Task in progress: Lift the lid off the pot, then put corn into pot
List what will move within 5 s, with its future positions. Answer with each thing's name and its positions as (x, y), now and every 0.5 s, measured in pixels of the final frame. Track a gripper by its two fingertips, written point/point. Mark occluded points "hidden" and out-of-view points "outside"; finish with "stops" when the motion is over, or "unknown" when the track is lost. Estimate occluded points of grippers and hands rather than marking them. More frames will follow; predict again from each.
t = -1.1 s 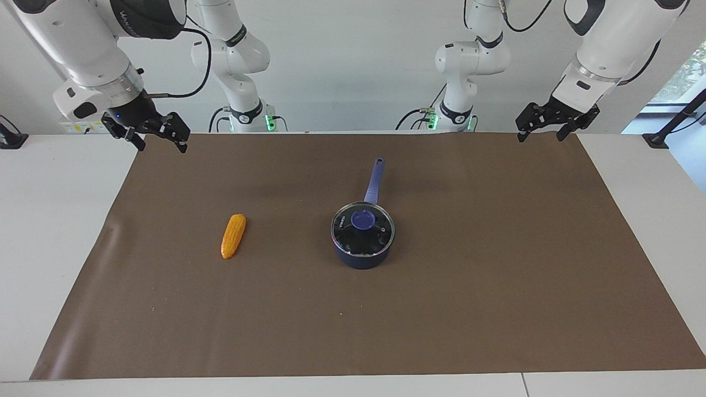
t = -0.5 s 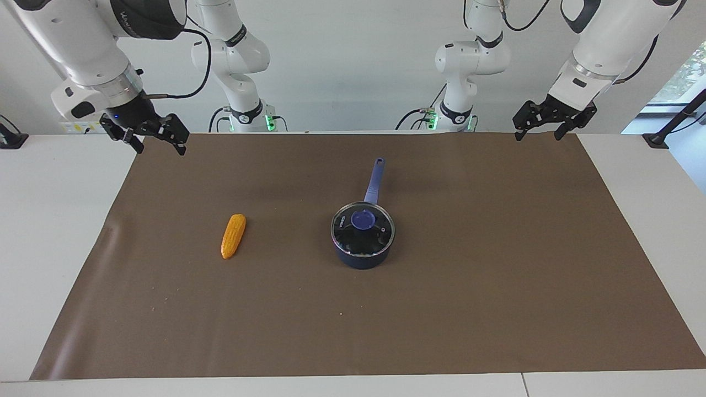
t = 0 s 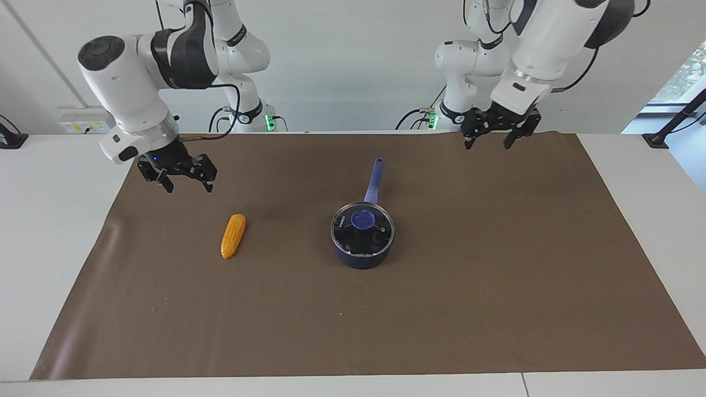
yellow corn cob: (233, 236) (233, 236) (233, 236) (234, 237) (236, 237) (240, 233) (243, 228) (251, 227) (291, 227) (350, 230) (362, 236)
glass lid with blue knob: (363, 228) (363, 228) (363, 228) (363, 228) (363, 228) (363, 228) (363, 228) (363, 222) (398, 206) (475, 204) (519, 218)
robot's left gripper: (470, 146)/(506, 146) (367, 203)/(401, 198) (351, 224)/(384, 218) (354, 229)/(386, 224) (353, 230)/(384, 225) (353, 230)/(378, 226) (353, 230)/(375, 226) (352, 226)/(374, 223) (380, 196)/(404, 192) (484, 202)/(508, 203) (519, 223)/(541, 225)
robot's right gripper: (171, 189)/(208, 189) (204, 224)/(230, 223) (219, 232)/(240, 232) (227, 233)/(242, 233) (231, 233)/(244, 232) (234, 224)/(248, 223) (235, 221)/(249, 220) (243, 219)/(258, 218) (279, 215)/(295, 215) (354, 227)/(369, 226) (344, 228)/(373, 228)

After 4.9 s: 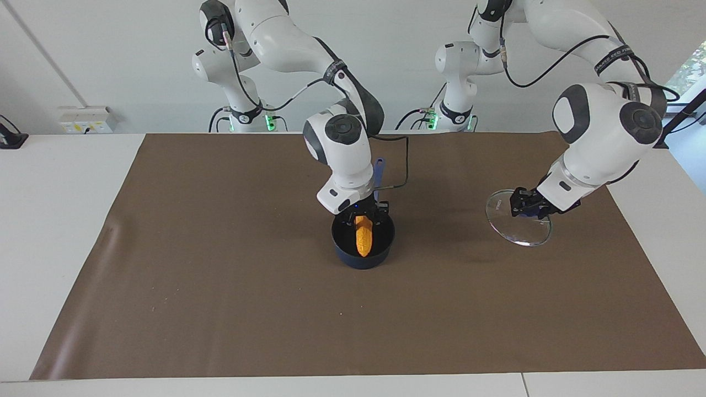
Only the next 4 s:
glass lid with blue knob: (518, 216) (524, 227) (525, 229) (521, 233) stops
robot's left gripper: (518, 221)/(541, 223) (521, 225)/(542, 227) (523, 227)/(543, 226) (519, 234)/(539, 231) (516, 234)/(544, 231) (534, 207)/(567, 204) (535, 155)/(571, 151) (519, 156)/(555, 154) (520, 151)/(556, 150)
robot's right gripper: (348, 229)/(374, 229) (267, 211)/(303, 214) (158, 157)/(198, 159) (162, 148)/(201, 149) (150, 151)/(189, 152) (146, 151)/(185, 153) stops

